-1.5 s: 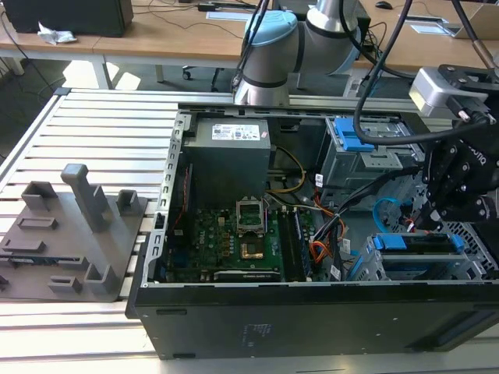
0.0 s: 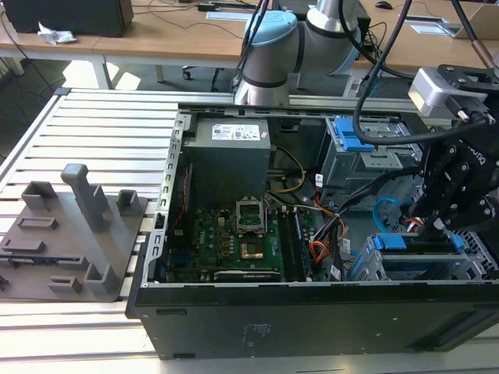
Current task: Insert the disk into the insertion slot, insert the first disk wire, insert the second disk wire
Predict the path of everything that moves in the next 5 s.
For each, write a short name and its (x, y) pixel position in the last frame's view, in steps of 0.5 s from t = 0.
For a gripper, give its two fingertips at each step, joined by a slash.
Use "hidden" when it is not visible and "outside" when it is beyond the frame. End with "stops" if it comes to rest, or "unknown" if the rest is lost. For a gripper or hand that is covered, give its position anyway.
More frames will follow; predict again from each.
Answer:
gripper: (421, 214)/(429, 231) (433, 213)/(442, 230) (437, 213)/(447, 230) (439, 210)/(449, 228) (443, 205)/(454, 223) (444, 205)/(454, 222) (443, 205)/(457, 223) (443, 206)/(459, 223) (438, 198)/(453, 215) (431, 197)/(446, 213) (421, 197)/(435, 214)

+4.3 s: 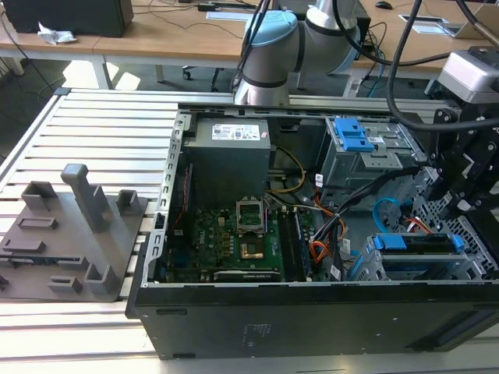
gripper: (435, 197)/(449, 213) (426, 197)/(440, 214) (416, 198)/(429, 214) (414, 198)/(427, 214) (410, 193)/(423, 209) (406, 191)/(419, 206) (404, 195)/(417, 210) (401, 198)/(413, 213) (398, 200)/(411, 215) (403, 206)/(406, 210) (403, 206)/(406, 210)

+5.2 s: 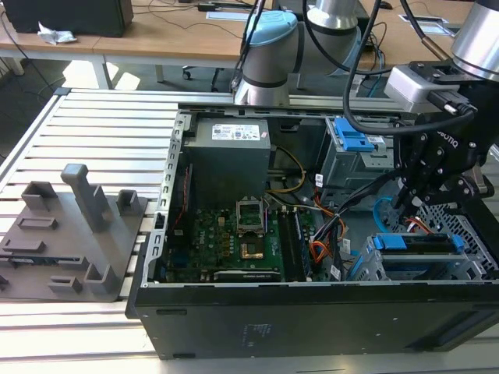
blue SATA cable: (387, 211) (387, 211) (388, 212) (389, 214) (391, 216) (392, 218) (394, 219) (397, 219) stops
gripper: (403, 206)/(406, 210) (403, 206)/(406, 210) (402, 206)/(405, 210) (405, 212)/(408, 216) (408, 218)/(410, 222) (408, 223)/(410, 227) (413, 225)/(415, 230) (417, 227)/(420, 231) (420, 227)/(423, 231) stops

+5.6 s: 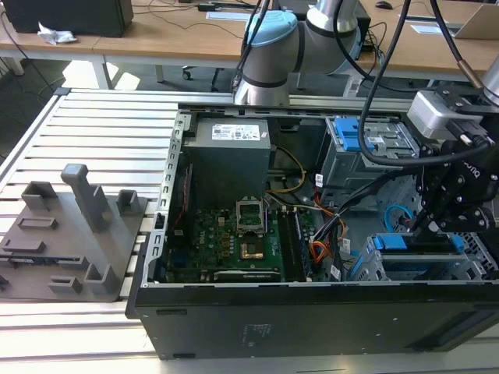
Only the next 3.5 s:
gripper: (421, 229)/(423, 233) (423, 229)/(425, 233) (423, 231)/(425, 236) (421, 234)/(424, 238) (421, 230)/(426, 239) (436, 217)/(438, 221) (447, 209)/(448, 209) (448, 208)/(449, 208)

